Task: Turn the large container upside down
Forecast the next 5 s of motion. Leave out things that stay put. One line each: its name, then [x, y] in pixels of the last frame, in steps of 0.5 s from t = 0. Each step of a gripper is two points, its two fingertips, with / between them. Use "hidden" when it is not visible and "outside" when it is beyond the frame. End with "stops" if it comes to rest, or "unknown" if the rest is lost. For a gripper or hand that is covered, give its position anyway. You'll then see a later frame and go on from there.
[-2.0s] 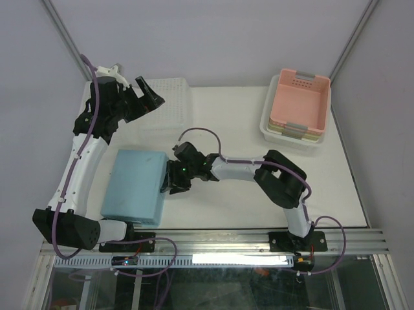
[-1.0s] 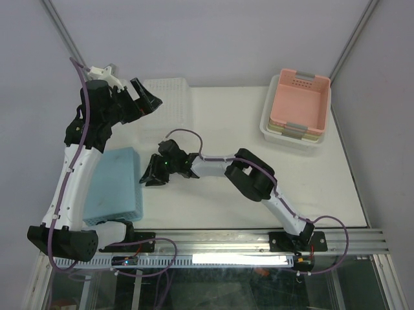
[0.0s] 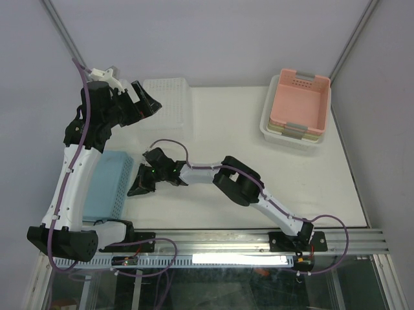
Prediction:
light blue basket: [99, 185] [87, 184] stops
pink basket: [299, 105] [299, 105] [299, 105] [299, 105] [299, 105] [303, 104] [297, 97] [270, 87] [219, 132] [193, 164] [198, 170]
robot's left gripper: [140, 113]/[160, 104] [140, 113]/[160, 104] [139, 113]/[159, 104] [164, 120]/[184, 115] [182, 140]/[203, 137] [183, 140]/[204, 137] [183, 140]/[204, 138] [172, 126]/[194, 123] [143, 109]/[166, 101] [144, 109]/[166, 101] [148, 113]/[170, 105]
robot's right gripper: [128, 194]/[128, 194] [115, 183]/[115, 183] [159, 178]/[161, 178] [244, 122]/[258, 128] [267, 101]/[278, 105] [277, 107]/[277, 107] [299, 78]/[299, 78] [274, 90]/[274, 90] [224, 148]/[224, 148] [204, 169]/[204, 169] [220, 177]/[222, 188]

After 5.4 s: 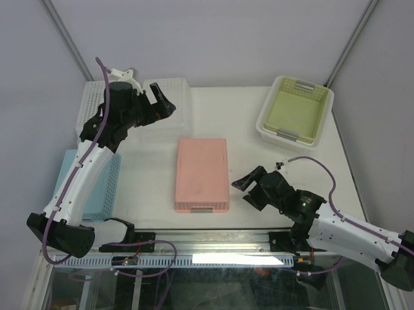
pink basket: [202, 175] [202, 175] [202, 175] [202, 175] [189, 185] [173, 192] [166, 189] [161, 188] [160, 188] [159, 188] [153, 181]
robot's right gripper: [233, 184]/[244, 196] [227, 162]/[243, 169] [222, 151]/[232, 155] [222, 156]/[227, 158] [218, 162]/[221, 163] [194, 172]/[197, 173] [185, 163]/[187, 164] [179, 159]/[181, 161] [184, 170]/[195, 174] [178, 187]/[188, 188] [173, 180]/[177, 182]

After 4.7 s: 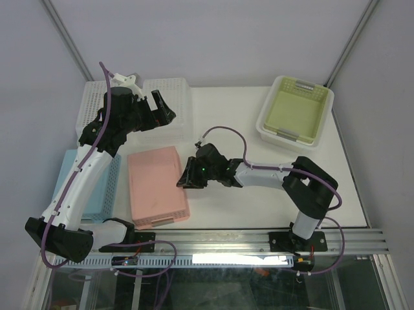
pink basket: [158, 187] [148, 176] [146, 176] stops
green basket: [297, 111] [297, 111] [297, 111] [297, 111] [297, 111] [298, 111] [287, 95] [242, 99] [208, 142] [210, 160] [211, 178]
white basket with grey handles: [296, 114] [296, 114] [296, 114] [296, 114] [296, 114] [297, 115] [292, 115] [282, 116] stops
large translucent white container: [294, 116] [294, 116] [294, 116] [294, 116] [294, 116] [295, 116] [290, 119] [281, 120] stops
robot's left gripper: [153, 120]/[174, 114] [152, 120]/[174, 114] [152, 120]/[174, 114] [165, 124]/[187, 121] [184, 157]/[206, 158] [185, 154]/[207, 155] [185, 134]/[208, 135] [158, 116]/[180, 111] [146, 107]/[169, 100] [150, 108]/[173, 101] [154, 110]/[176, 102]
robot's right gripper: [178, 184]/[183, 186] [169, 178]/[173, 180] [165, 175]/[173, 178] [234, 137]/[245, 142] [275, 106]/[284, 112] [272, 110]/[274, 111] [287, 89]/[287, 89] [263, 90]/[263, 90] [223, 153]/[223, 153] [239, 164]/[239, 164] [244, 182]/[244, 183]

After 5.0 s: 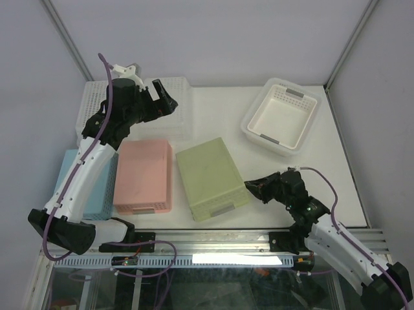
pink basket: [143, 177] [143, 177] [143, 177] [143, 177] [143, 177] [143, 177] [143, 177] [143, 177] [142, 177] [137, 177] [131, 178]
green basket: [212, 179] [207, 187] [207, 187] [207, 187] [207, 187] [211, 184] [215, 169] [215, 169] [211, 169] [191, 173] [186, 176]
white basket with grey handles: [282, 118] [282, 118] [282, 118] [282, 118] [283, 117] [290, 118] [301, 119] [301, 103] [329, 107] [311, 108] [265, 80]
large translucent white container: [281, 119] [281, 119] [281, 119] [281, 119] [282, 119] [287, 122] [297, 129] stops
robot's left gripper: [154, 110]/[176, 103] [163, 116]/[184, 110] [189, 157]/[210, 158] [185, 172]/[207, 171] [183, 174]/[205, 172] [184, 175]/[205, 173] [188, 154]/[209, 153] [216, 136]/[238, 140] [241, 152]/[260, 156] [229, 176]/[247, 181] [234, 151]/[252, 159]
robot's right gripper: [244, 183]/[244, 184] [241, 186]/[248, 194] [249, 147]/[256, 151] [265, 112]/[273, 118] [259, 109]/[266, 113] [267, 115]/[267, 115] [290, 106]/[290, 106] [305, 97]/[305, 97] [327, 110]/[327, 110] [317, 108]/[317, 108] [273, 73]/[273, 73]

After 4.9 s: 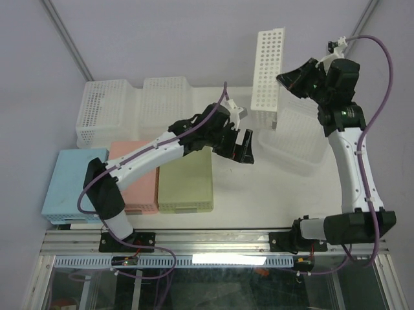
white basket with grey handles: [268, 79] [245, 85] [232, 95] [233, 101] [237, 102] [240, 111] [240, 111] [240, 111] [240, 111] [240, 111] [236, 110]
large translucent white container: [298, 132] [298, 132] [298, 132] [298, 132] [298, 132] [298, 132] [298, 132] [298, 132] [301, 133] [285, 131] [261, 152]
robot's left gripper: [234, 155]/[253, 162] [220, 159]/[237, 171] [207, 145]/[226, 152] [205, 143]/[224, 148] [206, 143]/[225, 147] [209, 146]/[228, 150] [211, 145]/[229, 149] stops
robot's right gripper: [280, 77]/[280, 77] [253, 75]/[253, 75] [234, 80]/[234, 80] [251, 92]/[251, 92] [256, 100]/[260, 108] [260, 104]/[271, 112] [268, 113]/[276, 117] [268, 115]/[277, 119] [270, 117]/[273, 118] [280, 110]/[282, 111] [268, 136]/[269, 138]

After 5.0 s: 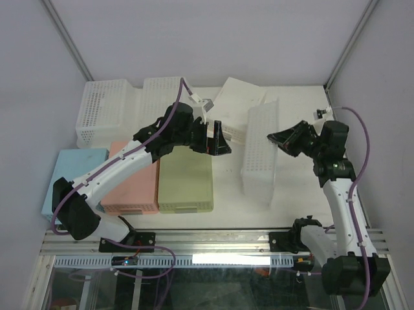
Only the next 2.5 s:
large translucent white container: [261, 152] [263, 159] [273, 158] [273, 165] [273, 173] [272, 176]
robot's left gripper: [213, 146]/[231, 150] [216, 148]/[233, 151] [225, 152]/[241, 155] [237, 164]/[252, 167] [230, 149]/[247, 154] [186, 129]/[209, 129]
robot's right gripper: [269, 136]/[270, 137] [270, 142]/[270, 143] [290, 141]/[292, 144] [314, 158]/[325, 171] [319, 144]/[332, 156] [306, 132]/[319, 144]

